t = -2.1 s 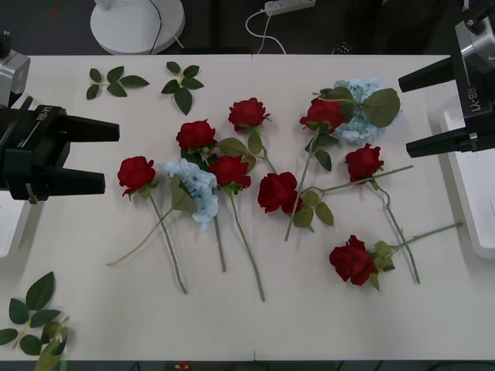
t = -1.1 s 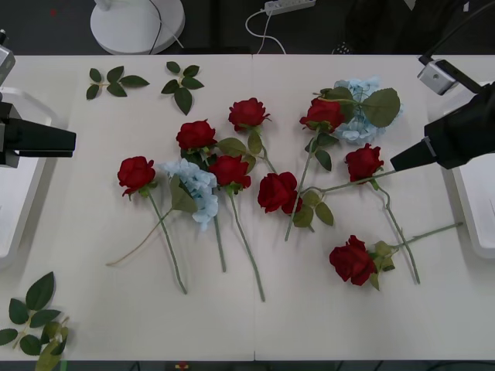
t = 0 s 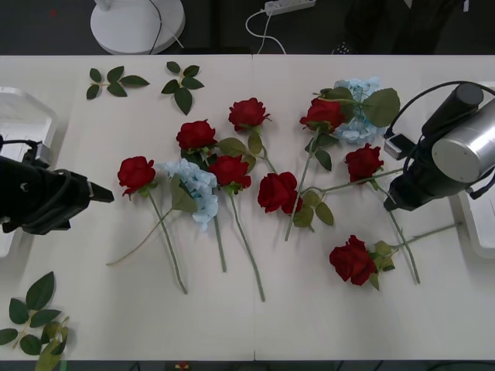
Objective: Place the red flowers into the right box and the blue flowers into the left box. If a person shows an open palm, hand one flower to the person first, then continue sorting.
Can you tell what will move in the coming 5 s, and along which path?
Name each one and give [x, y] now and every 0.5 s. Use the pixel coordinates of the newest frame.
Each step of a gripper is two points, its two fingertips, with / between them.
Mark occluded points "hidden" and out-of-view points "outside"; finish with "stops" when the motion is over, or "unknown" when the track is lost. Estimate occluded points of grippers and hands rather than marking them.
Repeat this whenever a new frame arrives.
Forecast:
red rose with curved stem: [148, 206] [148, 206] [149, 206] [149, 206] [152, 207] [148, 207] [133, 188] [94, 117] [139, 67] [219, 50] [289, 38]
red rose with kinked stem: [378, 194] [378, 194] [378, 194] [378, 194] [375, 194] [388, 175] [425, 130] [493, 54] hidden hidden [493, 130]
red rose with light leaves: [377, 254] [377, 254] [377, 254] [377, 254] [366, 255] [352, 254] [343, 253] stops
red rose with bent neck: [306, 192] [306, 192] [306, 192] [306, 192] [306, 190] [304, 186] [302, 182] stops
robot's left gripper: [110, 199]/[72, 223] [136, 200]/[95, 216] [157, 203]/[118, 216] [169, 210]/[129, 219] [173, 205]/[134, 211] [162, 208]/[154, 209] [134, 199]/[132, 199] [104, 123]/[102, 123] [156, 75]/[154, 74] [243, 43]/[241, 43] [322, 14]/[320, 14]
robot's right gripper: [390, 206]/[425, 187] [366, 211]/[401, 195] [365, 207]/[397, 188] [363, 207]/[396, 190] [372, 197]/[381, 193] [376, 184]/[377, 184] [428, 134]/[429, 134] outside outside outside outside

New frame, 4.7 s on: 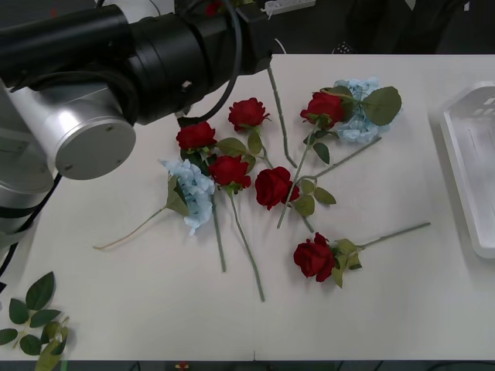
red rose with curved stem: [251, 37] [314, 39] [315, 40] [316, 41] [316, 41] [316, 41] [316, 41] [315, 41] [324, 45] [341, 53] [358, 60]
robot's left gripper: [274, 23]/[273, 23] [337, 20]/[334, 21] [338, 21]/[336, 22] [338, 21]/[336, 22] [338, 21]/[336, 22] [338, 21]/[336, 22] [338, 21]/[336, 22] [338, 21]/[336, 22] [356, 17]/[320, 26] [367, 14]/[312, 28] [315, 31]/[265, 37]
robot's right gripper: outside outside [465, 121]/[493, 101] [448, 122]/[451, 113] [434, 140]/[431, 122] [367, 154]/[370, 130] [318, 162]/[325, 136] [307, 153]/[308, 150] [307, 153]/[308, 151] [318, 162]/[319, 161] [367, 154]/[368, 153]

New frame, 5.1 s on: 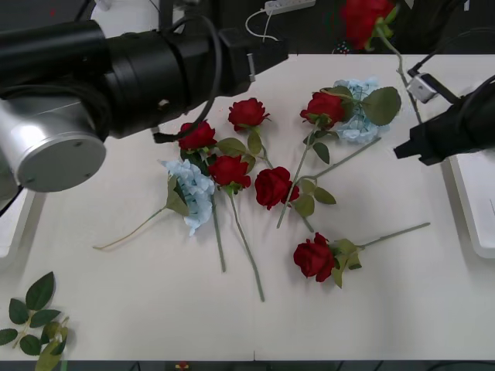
red rose with curved stem: [383, 49] [490, 60] hidden hidden hidden hidden hidden hidden hidden hidden hidden
blue hydrangea: [174, 200] [174, 200] [174, 200] [174, 200] [174, 200] [174, 200] [175, 197] [168, 196] [55, 124] hidden hidden
robot's left gripper: [285, 44]/[238, 49] [164, 119]/[120, 105] [115, 178]/[86, 146] [143, 222]/[128, 187] [173, 228]/[157, 194] [185, 228]/[169, 196] [176, 206]/[174, 202] [170, 201]/[169, 200] [59, 134]/[58, 133] outside outside
robot's right gripper: [393, 152]/[395, 151] outside outside outside outside outside [482, 92]/outside [419, 58]/[427, 106] [363, 80]/[370, 122] [325, 88]/[333, 127] [317, 97]/[321, 123]

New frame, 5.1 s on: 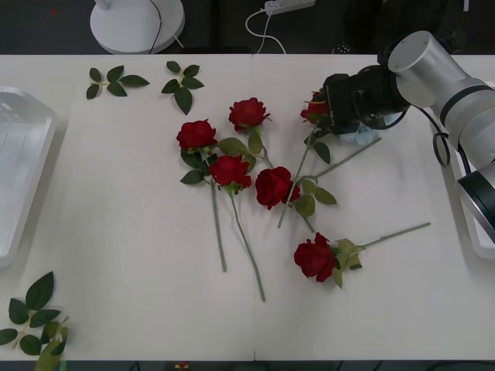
blue hydrangea with broad leaves: [363, 110] [362, 121] [398, 97] [384, 27] [334, 4] [250, 7] [168, 18] [154, 33] [166, 32] [228, 17] [290, 2]
robot's left gripper: outside outside [30, 129]/outside [122, 155]/[79, 156] [170, 159]/[131, 166] [157, 176]/[125, 177] [182, 200]/[158, 193] [223, 196]/[199, 187] [223, 168]/[201, 170] [233, 173]/[210, 176] [233, 173]/[210, 176]
robot's right gripper: [315, 102]/[318, 122] [317, 122]/[317, 122] [370, 114]/[371, 115] [382, 71]/[383, 71] [332, 61]/[333, 61] [254, 71]/[255, 70] [182, 102]/[182, 101] [166, 116]/[166, 115] [164, 123]/[165, 122] [177, 101]/[177, 100] outside

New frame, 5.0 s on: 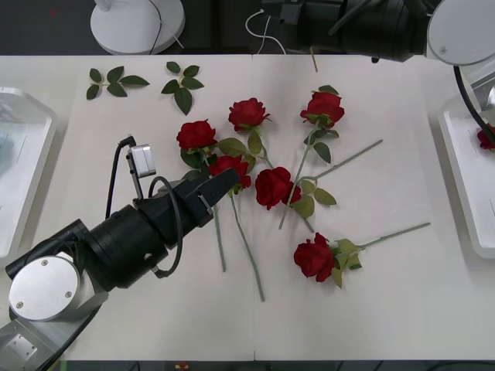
blue hydrangea with broad leaves: [290, 2] hidden hidden hidden hidden hidden hidden hidden [326, 4] [323, 6] [326, 2]
robot's left gripper: [233, 173]/[210, 176] [233, 173]/[210, 176] [233, 173]/[210, 176] [233, 173]/[210, 176] [233, 173]/[210, 176] [233, 173]/[210, 177] [232, 173]/[210, 176] [177, 126]/[159, 132] [165, 143]/[142, 143] [175, 153]/[145, 156] [207, 162]/[173, 168]
robot's right gripper: outside outside outside outside outside [327, 65]/[343, 21] [384, 173]/[376, 120] [386, 226]/[362, 180] [387, 249]/[359, 210] [397, 255]/[371, 217] [389, 265]/[364, 227]

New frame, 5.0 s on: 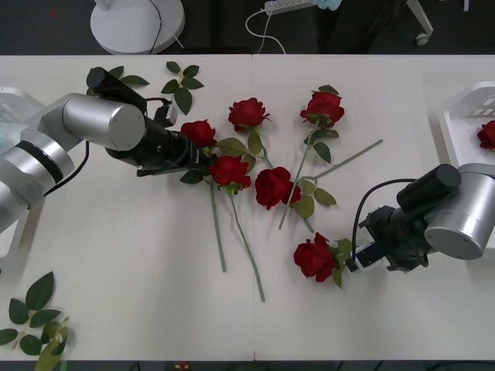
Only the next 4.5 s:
red rose with light leaves: [343, 253] [343, 253] [342, 253] [340, 258] [325, 202] [406, 143] [493, 96] hidden hidden hidden
red rose with dark leaves: [202, 173] [202, 173] [202, 173] [196, 172] [193, 166] [190, 155] [199, 110] [245, 58] [282, 47] [318, 35]
robot's left gripper: [207, 162]/[173, 168] [222, 161]/[186, 164] [222, 167]/[187, 162] [210, 170]/[191, 166] [199, 168]/[197, 167] [195, 157]/[194, 157] [204, 119]/[203, 119] [251, 68]/[249, 68] [316, 20]/[314, 21] [338, 9]/[336, 10]
robot's right gripper: [389, 265]/[364, 227] [377, 259]/[353, 222] [373, 253]/[360, 234] [367, 244]/[366, 242] [345, 223]/[344, 221] [412, 170]/[413, 170] outside outside outside outside

